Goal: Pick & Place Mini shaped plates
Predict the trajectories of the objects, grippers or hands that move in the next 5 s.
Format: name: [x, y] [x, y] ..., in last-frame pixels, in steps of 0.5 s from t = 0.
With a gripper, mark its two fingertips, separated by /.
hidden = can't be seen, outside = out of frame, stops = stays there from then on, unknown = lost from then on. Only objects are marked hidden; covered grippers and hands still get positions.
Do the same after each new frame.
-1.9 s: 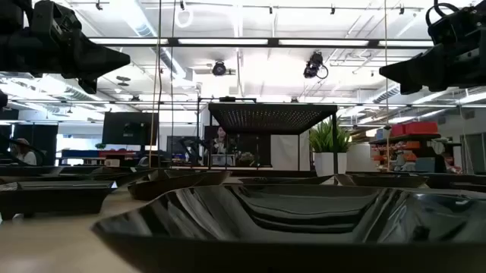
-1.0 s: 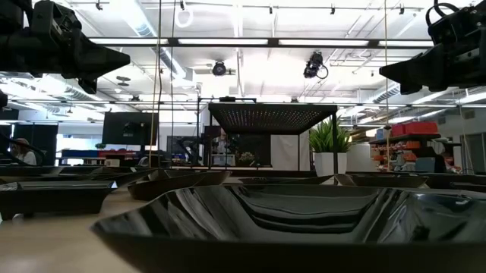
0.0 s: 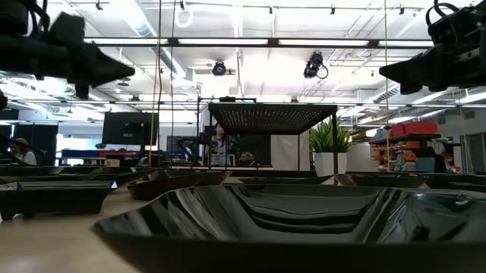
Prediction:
small black plate: [140, 171] [140, 171] [140, 171] [140, 171] [140, 171] [145, 161] [154, 144] hidden hidden hidden hidden
robot's left gripper: [135, 76]/[135, 74] [148, 105]/[150, 105] [140, 154]/[147, 152] [139, 169]/[149, 166] [141, 173]/[147, 171] [145, 172]/[145, 172] [147, 127]/[147, 127] [214, 63]/[214, 63] [245, 109]/[245, 109] [238, 118]/[238, 118] [237, 114]/[242, 111]

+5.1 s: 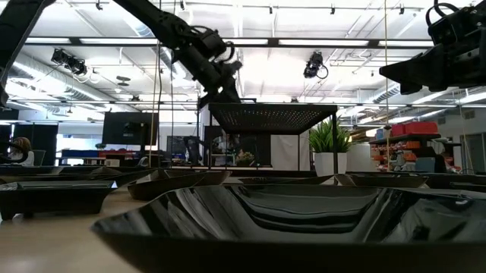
robot's left gripper: [238, 107]/[243, 102] [238, 72]/[241, 68] [245, 65]/[247, 62] [248, 60]/[250, 57] [248, 60]/[250, 58] [235, 92]/[237, 89] [209, 76]/[211, 73] stops
robot's right gripper: [381, 72]/[379, 73] [381, 72]/[379, 73] [381, 72]/[379, 73] [381, 72]/[379, 73] [381, 72]/[379, 73] [381, 72]/[379, 73] [375, 54]/[374, 55] [392, 6]/[390, 9] [364, 63]/[364, 66] [380, 143]/[374, 148] [377, 187]/[370, 184]

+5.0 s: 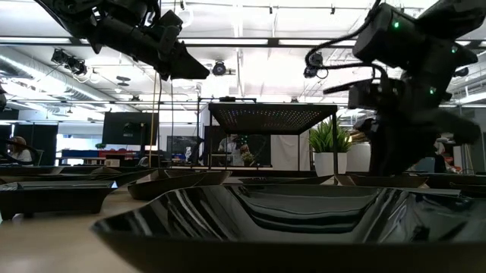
black round mini plate: [382, 177] [382, 177] [371, 142] [322, 59] [283, 89] hidden hidden hidden hidden hidden hidden
robot's right gripper: [377, 187]/[370, 184] [370, 184]/[368, 183] [370, 137]/[370, 137] [305, 46]/[304, 46] [277, 99]/[277, 99] [284, 117]/[283, 116] [287, 120]/[284, 117] [292, 112]/[288, 108] [314, 75]/[311, 74] [393, 69]/[385, 74] [474, 166]/[464, 165]

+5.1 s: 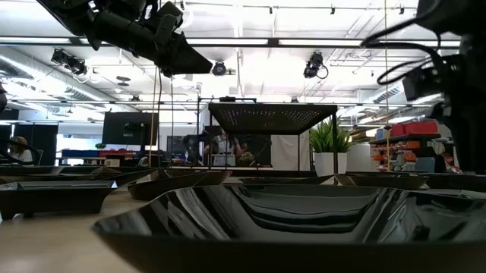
black teardrop mini plate: [448, 180] [448, 180] [443, 172] [344, 51] [296, 7] [290, 5] [280, 16] [265, 36] [251, 56] [244, 101] hidden
robot's left gripper: [211, 69]/[212, 65] [211, 69]/[212, 65] [211, 69]/[212, 65] [240, 29]/[233, 24] outside outside outside outside [242, 60]/[242, 60] [244, 103]/[244, 103] [242, 109]/[241, 110]
robot's right gripper: [479, 175]/[467, 173] [478, 192]/[462, 186] [468, 181]/[467, 181] [371, 22]/[370, 22] outside outside outside outside outside outside outside

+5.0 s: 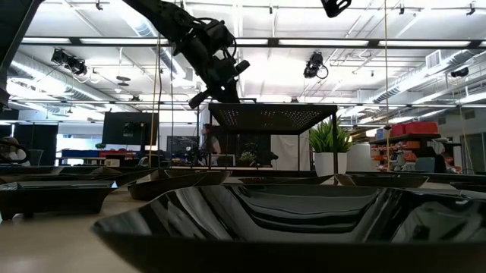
robot's left gripper: [242, 109]/[241, 110] [240, 110]/[239, 111] [243, 108]/[238, 113] [244, 103]/[238, 110] [243, 102]/[238, 108] [233, 103]/[231, 107] [236, 96]/[236, 96] [239, 102]/[239, 102] [237, 103]/[237, 103] [234, 105]/[234, 105] [233, 106]/[233, 106]
robot's right gripper: outside outside outside outside outside outside [351, 33]/[341, 51] outside outside outside outside

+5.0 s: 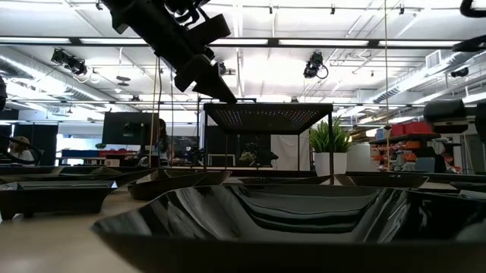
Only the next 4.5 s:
black square mini plate: [478, 190] [464, 170] [439, 83] [408, 66] [384, 52] [384, 52] [366, 50] [288, 52] [268, 90] [265, 100]
black perforated metal shelf: [268, 140] [265, 140] [250, 140] [250, 140] [252, 140] [259, 140] [270, 140] stops
robot's left gripper: [233, 106]/[233, 106] [233, 104]/[233, 104] [218, 98]/[217, 99] [216, 68]/[216, 68] [170, 107]/[170, 107] [199, 118]/[199, 118] [203, 116]/[203, 116] [172, 116]/[172, 116] stops
robot's right gripper: outside outside [452, 66]/[450, 67] [405, 39]/[404, 39] [392, 38]/[391, 39] [392, 39]/[392, 39] [382, 31]/[382, 31] [276, 37]/[276, 38] [260, 97]/[260, 97] [258, 99]/[258, 99]

